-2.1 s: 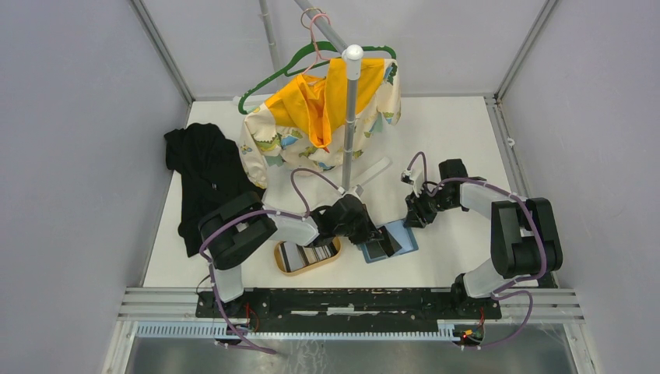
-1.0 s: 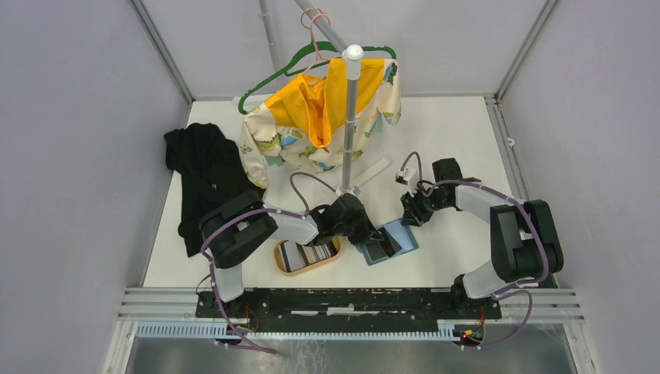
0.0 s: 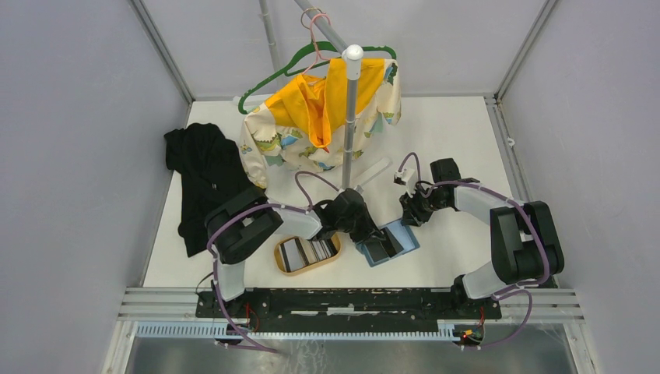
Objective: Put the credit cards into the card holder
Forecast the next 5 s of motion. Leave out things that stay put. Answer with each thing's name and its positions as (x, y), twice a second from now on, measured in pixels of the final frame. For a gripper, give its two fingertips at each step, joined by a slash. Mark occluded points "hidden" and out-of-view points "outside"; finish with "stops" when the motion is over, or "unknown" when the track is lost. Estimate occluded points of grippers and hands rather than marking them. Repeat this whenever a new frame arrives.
robot's right gripper: (402, 223)/(406, 217) (405, 222)/(410, 213) (394, 247)/(394, 247) (375, 256)/(375, 256) (378, 244)/(378, 244) (380, 243)/(380, 243) (386, 246)/(386, 246) (392, 243)/(392, 243) (390, 248)/(390, 248) (387, 239)/(387, 239) (388, 235)/(387, 234)

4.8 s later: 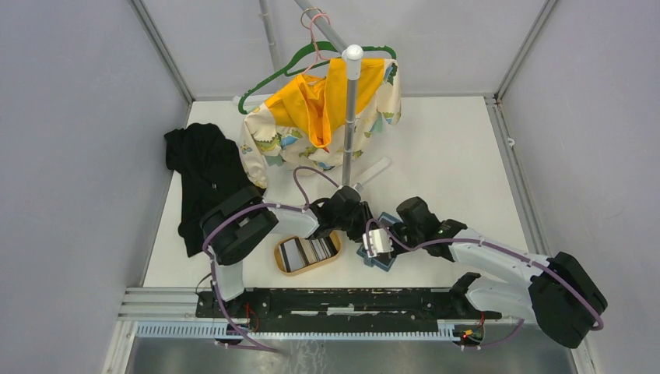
robot's left gripper: (379, 239)/(384, 237) (372, 233)/(379, 231) (347, 226)/(363, 233) (364, 240)/(370, 243) (375, 242)/(376, 243) stops
robot's right gripper: (387, 239)/(387, 239) (392, 227)/(392, 222) (391, 236)/(392, 225) (393, 237)/(397, 230) (394, 237)/(397, 233) (395, 238)/(399, 233) (393, 237)/(396, 233) (392, 236)/(394, 232) (389, 240)/(390, 236) stops

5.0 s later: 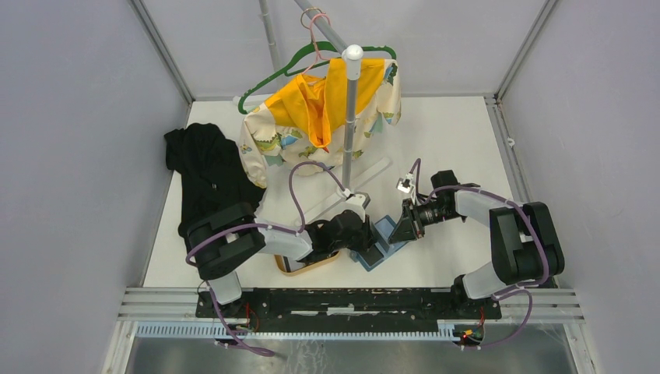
robot's left gripper: (374, 238)/(376, 239) (370, 240)/(376, 241) (369, 239)/(376, 241) (362, 238)/(369, 240) (341, 236)/(348, 237) (302, 237)/(310, 237) (285, 243)/(299, 243) stops
robot's right gripper: (388, 240)/(389, 238) (389, 240)/(389, 239) (393, 234)/(394, 233) (398, 227)/(399, 224) (385, 250)/(384, 244) (382, 263)/(381, 262) (382, 257)/(381, 255) stops

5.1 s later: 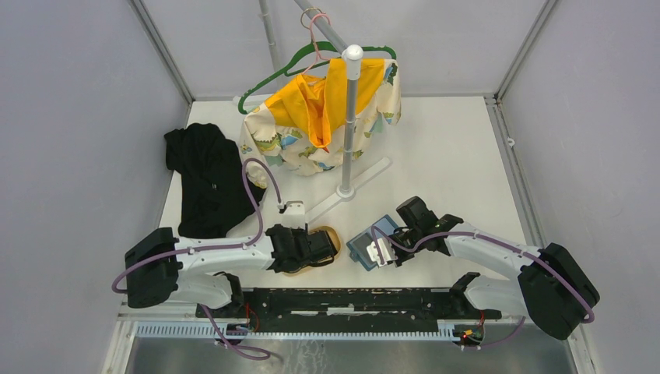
robot's left gripper: (286, 248)/(297, 247) (287, 247)/(292, 247) (284, 247)/(288, 247) (282, 247)/(286, 247) (282, 247)/(285, 247) (283, 247)/(286, 247) (287, 245)/(297, 243) (278, 248)/(285, 246) stops
robot's right gripper: (382, 257)/(381, 255) (382, 257)/(381, 255) (382, 257)/(381, 255) (376, 259)/(373, 252) (332, 258)/(329, 245) (308, 269)/(307, 256) (310, 246)/(316, 232) (314, 247)/(326, 235) (309, 244)/(323, 234) (307, 247)/(322, 238) (305, 249)/(317, 243)

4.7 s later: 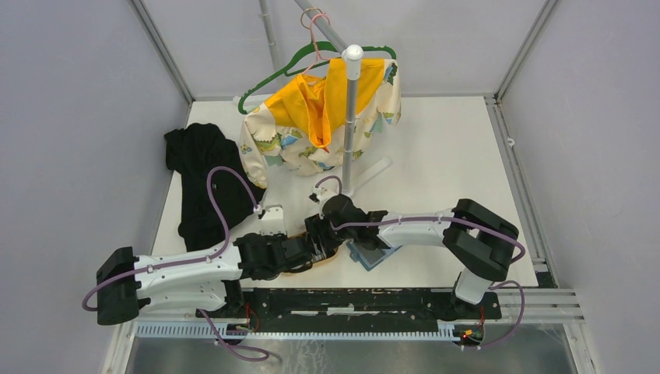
black credit card: (328, 244) (328, 244) (328, 244) (328, 244) (328, 244) (328, 244) (328, 244) (328, 244) (329, 241) (332, 235) (333, 226)
robot's right gripper: (306, 248)/(320, 240) (303, 252)/(314, 246) (299, 256)/(309, 251) (302, 249)/(311, 245) (311, 246)/(316, 244) (307, 243)/(320, 231) (305, 252)/(323, 232) (310, 249)/(323, 236) (319, 241)/(324, 237) (327, 232)/(330, 229) (332, 224)/(332, 224)

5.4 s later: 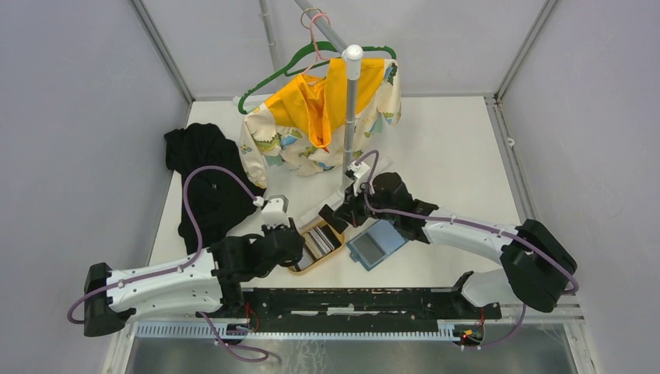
black credit card: (333, 218) (351, 211) (357, 210) (358, 214) (356, 224) (355, 232) (355, 232) (355, 232) (361, 225) (376, 230) (387, 238)
robot's left gripper: (300, 238)/(303, 238) (323, 225)/(341, 233) (338, 212)/(353, 225) (352, 210)/(357, 216) (356, 218)/(356, 218) (354, 234)/(354, 234) (355, 234)/(355, 234) (353, 230)/(353, 230) (333, 221)/(346, 234) (336, 229)/(347, 237) (366, 253)/(379, 262)
robot's right gripper: (334, 212)/(334, 212) (357, 204)/(357, 204) (362, 203)/(362, 203) (361, 207)/(361, 207) (360, 209)/(359, 180) (365, 229)/(360, 207) (358, 228)/(355, 219) (356, 223)/(356, 223) (362, 216)/(362, 216) (375, 220)/(375, 220) (385, 228)/(385, 228)

